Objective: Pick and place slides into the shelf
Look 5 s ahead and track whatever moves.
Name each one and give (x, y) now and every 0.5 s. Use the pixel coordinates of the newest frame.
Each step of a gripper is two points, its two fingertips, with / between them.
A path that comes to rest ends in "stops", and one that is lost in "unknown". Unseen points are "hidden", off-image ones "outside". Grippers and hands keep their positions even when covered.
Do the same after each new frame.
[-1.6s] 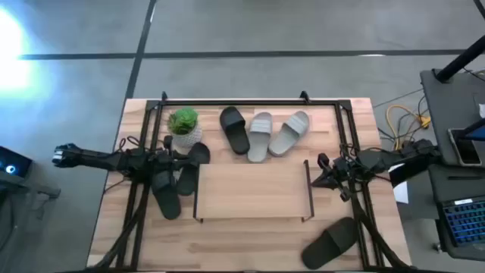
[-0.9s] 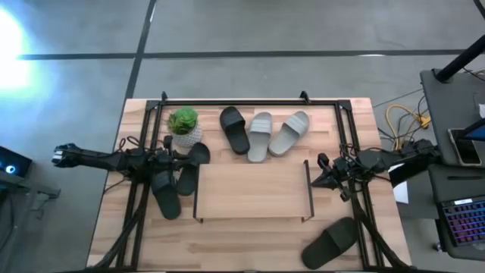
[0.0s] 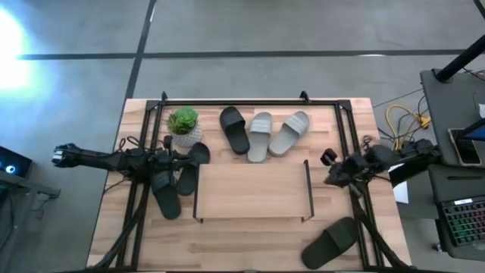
robot's left gripper: (196, 159)/(196, 159) (196, 159)/(196, 159) (196, 159)/(196, 159) (196, 159)/(196, 159) (196, 159)/(196, 159) (196, 159)/(196, 159) (196, 159)/(196, 159) (196, 159)/(196, 159) (196, 159)/(196, 159) (194, 157)/(194, 157) (186, 149)/(186, 149)
robot's right gripper: (328, 184)/(328, 183) (344, 188)/(344, 187) (317, 207)/(317, 207) (313, 244)/(313, 244) (325, 256)/(326, 255) outside outside outside (277, 259)/(281, 257) (271, 249)/(275, 246) (268, 243)/(272, 241)

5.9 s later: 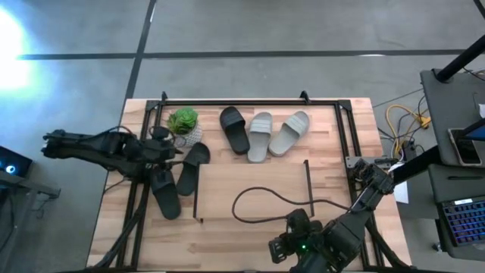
black slide sandal: (166, 192) (166, 192) (166, 192) (166, 192) (166, 192) (167, 190) (168, 185) (170, 191) (169, 217) (172, 247) (191, 256)
black slide sandal: (193, 169) (193, 169) (193, 169) (193, 169) (193, 169) (193, 169) (193, 169) (196, 172) (200, 178) stops
robot's left gripper: (183, 154)/(183, 161) (173, 167)/(175, 171) (158, 181)/(160, 185) (156, 184)/(159, 190) (158, 182)/(162, 192) (150, 171)/(155, 180) (157, 174)/(159, 177) (165, 180)/(165, 180) (163, 202)/(163, 202) (173, 241)/(173, 241) (198, 245)/(198, 245)
robot's right gripper: (277, 238)/(281, 236) (284, 236)/(289, 233) (284, 236)/(289, 233) (285, 237)/(289, 234) (288, 241)/(292, 237) (288, 241)/(292, 237) (287, 239)/(291, 235) (286, 238)/(290, 234) (286, 238)/(290, 234) (285, 237)/(288, 232) (290, 243)/(293, 241)

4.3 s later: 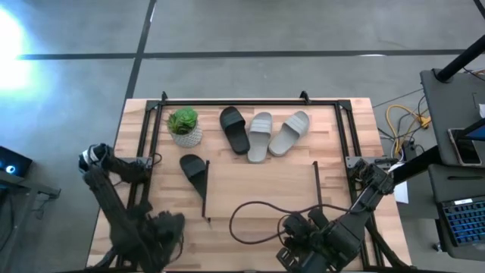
black slide sandal: (164, 239) (186, 259) (199, 250) (212, 241) (225, 231) stops
robot's left gripper: (162, 228)/(162, 228) (186, 250)/(186, 250) (210, 239)/(210, 239) (219, 228)/(219, 228) (220, 226)/(225, 234) (228, 247)/(231, 253) (224, 260)/(226, 268) (193, 214)/(197, 220) (176, 190)/(184, 198) (178, 180)/(187, 188) (184, 176)/(194, 183)
robot's right gripper: (285, 237)/(289, 232) (287, 240)/(290, 236) (291, 244)/(293, 243) (301, 252)/(302, 250) (312, 256)/(313, 253) (313, 256)/(314, 254) (311, 254)/(311, 251) (309, 251)/(309, 249) (301, 241)/(302, 238) stops

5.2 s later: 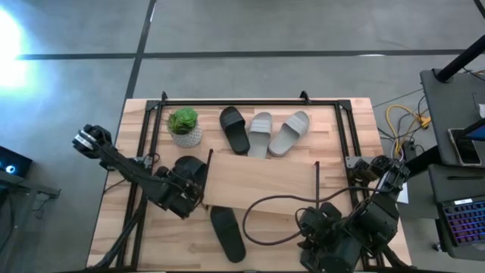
black slide sandal: (199, 178) (193, 178) (189, 179) (183, 196) (176, 213) (188, 253) (209, 268) (232, 253) (254, 231) (252, 225) (252, 226)
robot's left gripper: (183, 176)/(193, 182) (181, 170)/(190, 174) (181, 170)/(181, 170) (183, 179)/(183, 179) (169, 203)/(169, 203) (184, 252)/(184, 252) (204, 266)/(204, 266) (224, 248)/(224, 248) (244, 223)/(244, 223) (240, 215)/(240, 215) (239, 220)/(246, 220)
robot's right gripper: (299, 244)/(303, 236) (299, 244)/(302, 235) (299, 244)/(302, 235) (298, 243)/(302, 235) (298, 243)/(302, 235) (302, 247)/(305, 238) (299, 244)/(302, 235) (300, 236)/(302, 228) (329, 239)/(329, 232) (333, 242)/(332, 235) (333, 241)/(332, 234)

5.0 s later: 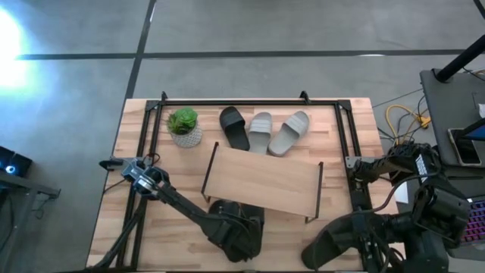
robot's left gripper: (239, 220)/(246, 220) (253, 232)/(263, 235) (266, 258)/(272, 269) outside outside (224, 269)/(224, 269) (208, 254)/(208, 254) (202, 236)/(202, 236) (211, 228)/(211, 228) (213, 214)/(213, 214) (204, 213)/(204, 213)
robot's right gripper: (333, 241)/(332, 234) (335, 247)/(335, 240) (346, 257)/(347, 252) outside outside (313, 271)/(313, 271) (295, 257)/(295, 257) (287, 258)/(287, 258) (291, 260)/(291, 260) (293, 257)/(293, 257) (299, 260)/(299, 260)

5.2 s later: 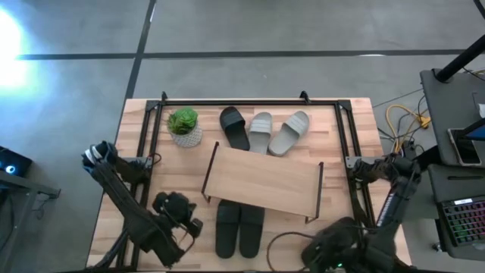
wooden shelf: (263, 182) (263, 182) (265, 183) (269, 185) stops
robot's left gripper: (196, 203)/(196, 203) (191, 185)/(191, 185) (196, 178)/(196, 178) (212, 191)/(212, 191) (209, 198)/(209, 198) (201, 207)/(201, 207) (193, 238)/(193, 238) (190, 248)/(190, 248) (189, 248)/(189, 248) (190, 248)/(190, 248) (192, 245)/(192, 245)
robot's right gripper: (306, 250)/(306, 250) (326, 241)/(326, 241) (333, 238)/(333, 238) (334, 237)/(334, 237) (348, 243)/(348, 243) (359, 251)/(359, 251) (359, 260)/(359, 260) outside outside outside outside

